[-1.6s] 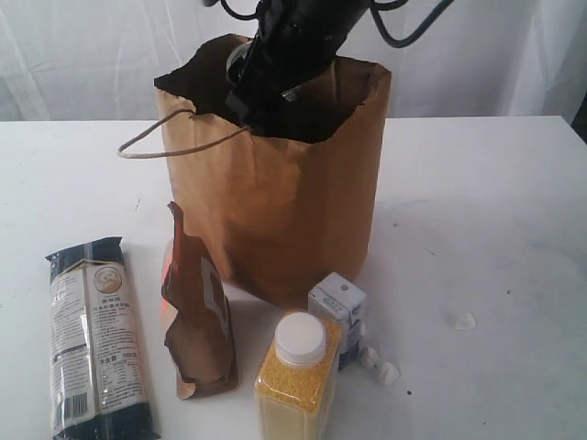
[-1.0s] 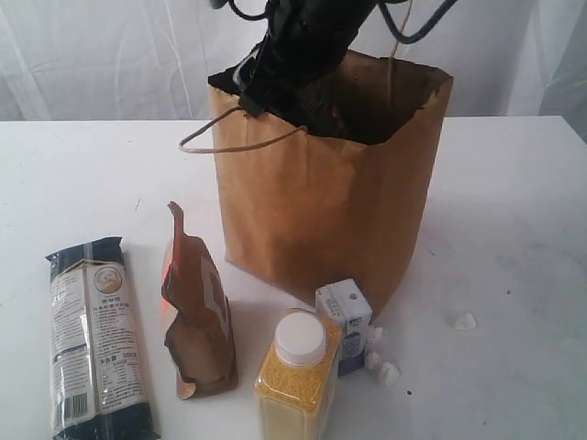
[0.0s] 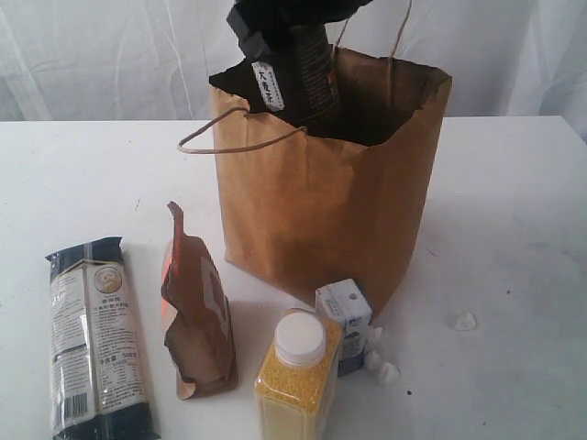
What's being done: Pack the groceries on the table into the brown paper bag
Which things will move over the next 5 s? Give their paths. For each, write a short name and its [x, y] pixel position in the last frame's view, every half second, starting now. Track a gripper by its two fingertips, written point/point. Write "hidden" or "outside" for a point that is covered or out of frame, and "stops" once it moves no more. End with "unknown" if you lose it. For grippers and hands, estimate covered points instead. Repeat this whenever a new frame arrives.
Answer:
brown paper bag: [327, 179] [327, 177] [327, 176] [327, 174] [327, 174] [327, 174] [327, 174] [307, 170] stops
dark jar with white label: [292, 66] [309, 84] [327, 101] [344, 119] [340, 118] [336, 110] [330, 75] hidden hidden hidden hidden
robot's right gripper: [251, 51]/[308, 20] [267, 46]/[327, 15] [303, 69]/[364, 38] [310, 115]/[368, 85] [310, 129]/[368, 101] [302, 87]/[364, 63] [293, 61]/[359, 37] [288, 60]/[361, 32] [299, 54]/[373, 24] [426, 59]/[507, 23] [539, 210]/outside

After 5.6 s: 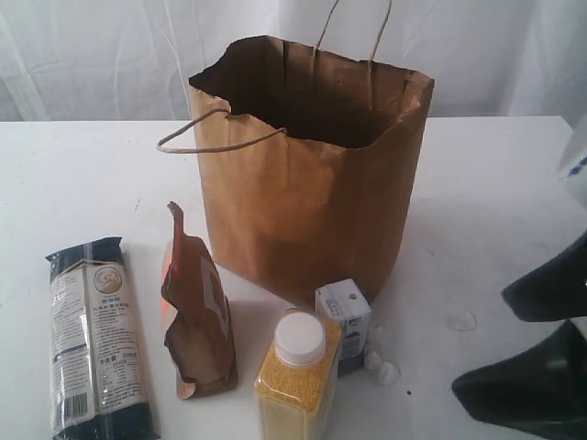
robot's right gripper: [467, 398]/[507, 309] [335, 408]/[373, 319] [293, 392]/[329, 313] [285, 369]/[321, 301] [274, 355]/[328, 308] [261, 304]/[330, 293] [292, 272]/[361, 269] [282, 249]/[363, 253] [262, 305]/[349, 305] [288, 316]/[379, 327] [255, 342]/[348, 349]

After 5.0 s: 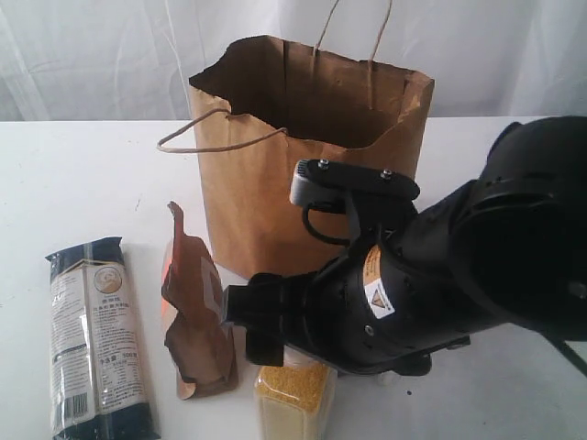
yellow grain bottle with white cap: [297, 383] [297, 383] [299, 381] [306, 370] [303, 353] [347, 286] [474, 120] [425, 19] [374, 22] [331, 67] [311, 87]
robot's right gripper: [255, 342]/[348, 349] [250, 366]/[341, 368] [245, 380]/[328, 380] [274, 361]/[335, 354] [258, 339]/[327, 320] [308, 294]/[382, 269] [453, 98]/[538, 64] outside outside [295, 68]/[343, 40] [281, 84]/[326, 60]

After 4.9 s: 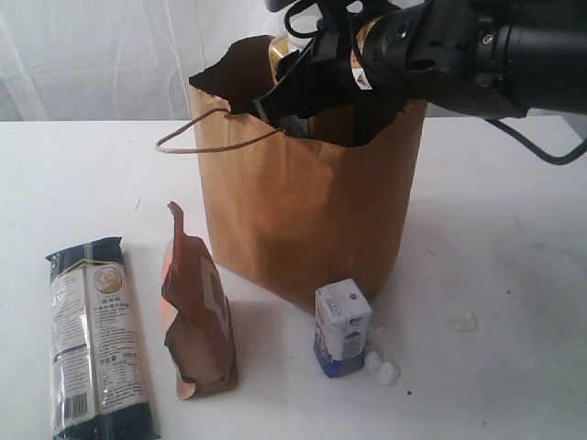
brown pouch with orange label: [197, 310] [197, 310] [197, 310] [197, 310] [197, 310] [197, 310] [197, 310] [197, 310] [196, 309] [192, 308] [178, 297]
robot's right gripper: [283, 84]/[327, 59] [279, 84]/[325, 63] [297, 75]/[348, 57] [291, 28]/[354, 8] [323, 33]/[383, 12] [544, 104]/outside [387, 299]/[443, 266] [152, 232]/[240, 192] [122, 271]/[202, 234] [156, 306]/[199, 283] [169, 281]/[177, 277]

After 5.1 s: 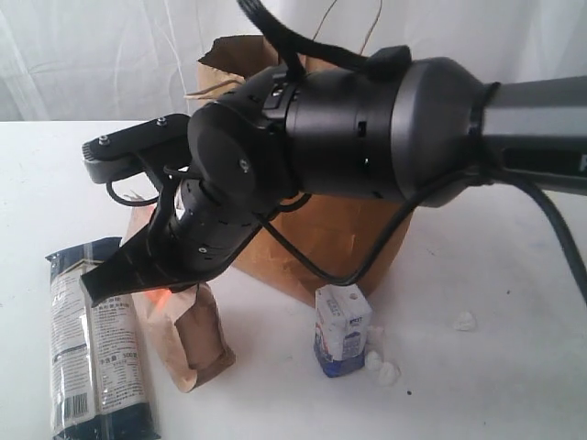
brown pouch with orange label: [176, 295] [173, 283] [171, 277] [177, 282] [169, 269] [170, 268] [121, 165] [142, 44] [219, 3] [175, 1] [299, 9]
robot's right gripper: [168, 277]/[175, 273] [165, 265]/[172, 261] [163, 256]/[171, 252] [169, 261]/[177, 257] [159, 247]/[166, 242] [161, 248]/[168, 244] [74, 130]/[82, 123] outside outside outside outside

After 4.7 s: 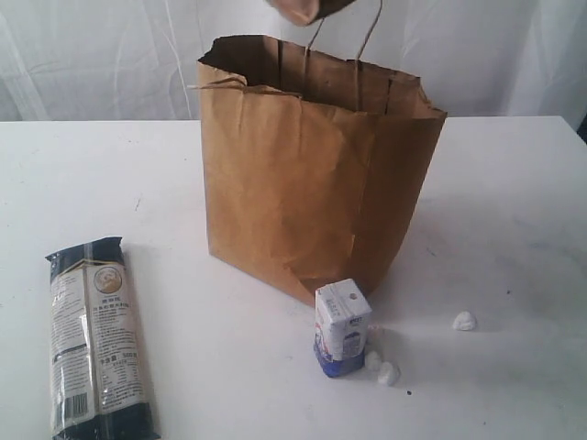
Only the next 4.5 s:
brown pouch with orange label: [298, 2] [300, 15] [311, 19] [311, 48] [293, 101] [280, 108] [274, 114] [271, 117] stops
robot's right gripper: outside outside outside [272, 38]/[278, 33] [289, 70]/[294, 65] [274, 78]/[338, 45] [316, 14]/outside [520, 136]/outside [492, 285]/[570, 269] [411, 262]/[480, 248]

